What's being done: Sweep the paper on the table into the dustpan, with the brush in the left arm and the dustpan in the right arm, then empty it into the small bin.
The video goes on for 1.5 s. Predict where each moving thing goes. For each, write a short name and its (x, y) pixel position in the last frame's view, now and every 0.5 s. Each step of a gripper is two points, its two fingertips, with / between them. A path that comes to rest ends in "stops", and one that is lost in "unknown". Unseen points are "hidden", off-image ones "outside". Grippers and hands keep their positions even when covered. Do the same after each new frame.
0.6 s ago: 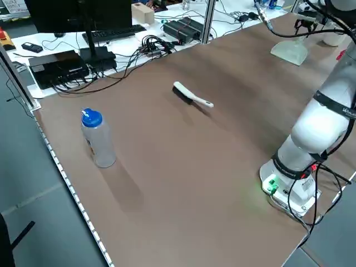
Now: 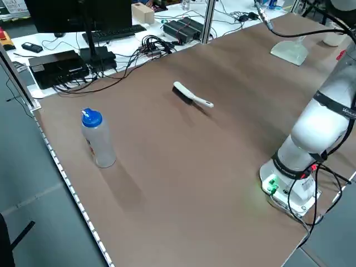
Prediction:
robot's right gripper: (306, 7)/(318, 9) outside outside outside

